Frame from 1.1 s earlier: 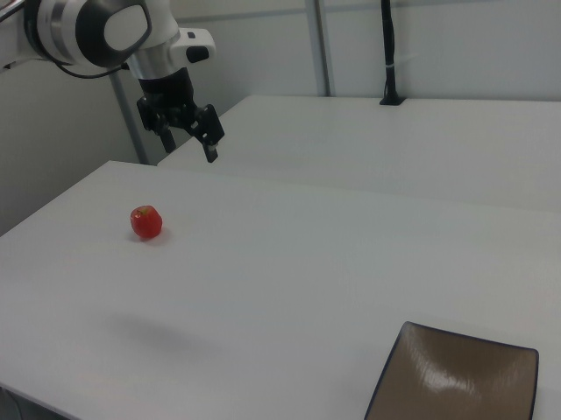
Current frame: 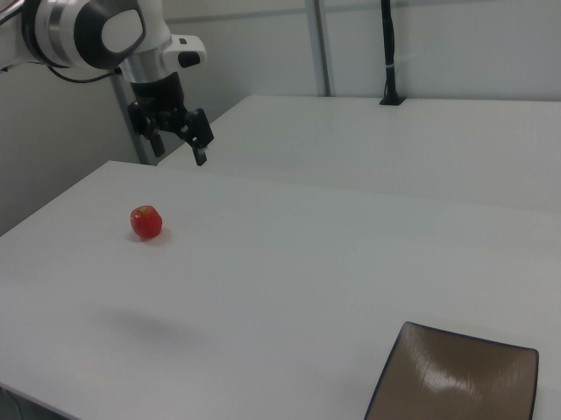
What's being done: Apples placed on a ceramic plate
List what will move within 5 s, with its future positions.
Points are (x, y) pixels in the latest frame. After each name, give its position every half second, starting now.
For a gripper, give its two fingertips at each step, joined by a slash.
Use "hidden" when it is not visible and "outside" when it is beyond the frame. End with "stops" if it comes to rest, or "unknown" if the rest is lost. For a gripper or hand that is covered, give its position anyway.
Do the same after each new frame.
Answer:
red apple: (146, 222) (146, 222) (146, 222) (146, 222) (147, 222) (147, 222) (147, 222) (142, 197) (135, 164) (132, 135) (163, 142)
gripper: (203, 164)/(165, 156) (166, 150)/(132, 142) (142, 161)/(114, 151) (151, 194)/(125, 184) (158, 213)/(132, 204) (156, 218)/(130, 212) (158, 221)/(138, 216) (157, 214)/(137, 210) (146, 170)/(125, 165) (142, 128)/(119, 121) (162, 136)/(131, 131)

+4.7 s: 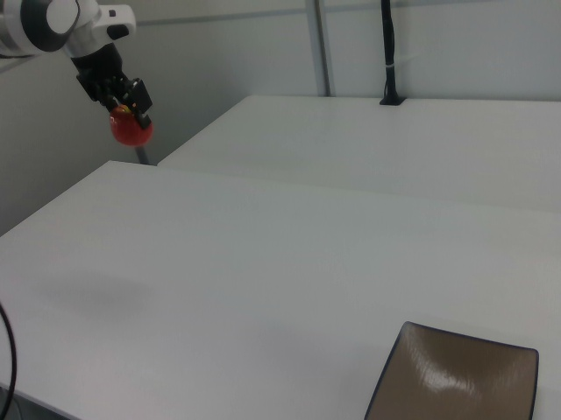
red apple: (131, 126) (179, 150) (237, 185) (338, 270) (421, 341) (444, 367) (453, 379) stops
gripper: (146, 125)/(121, 118) (179, 141)/(144, 139) (258, 174)/(217, 173) (377, 255)/(332, 252) (446, 344)/(399, 340) (470, 370)/(423, 366) (483, 374)/(425, 368) (468, 316)/(406, 312) (359, 189)/(308, 169) (238, 151)/(199, 131) (202, 178)/(167, 165)

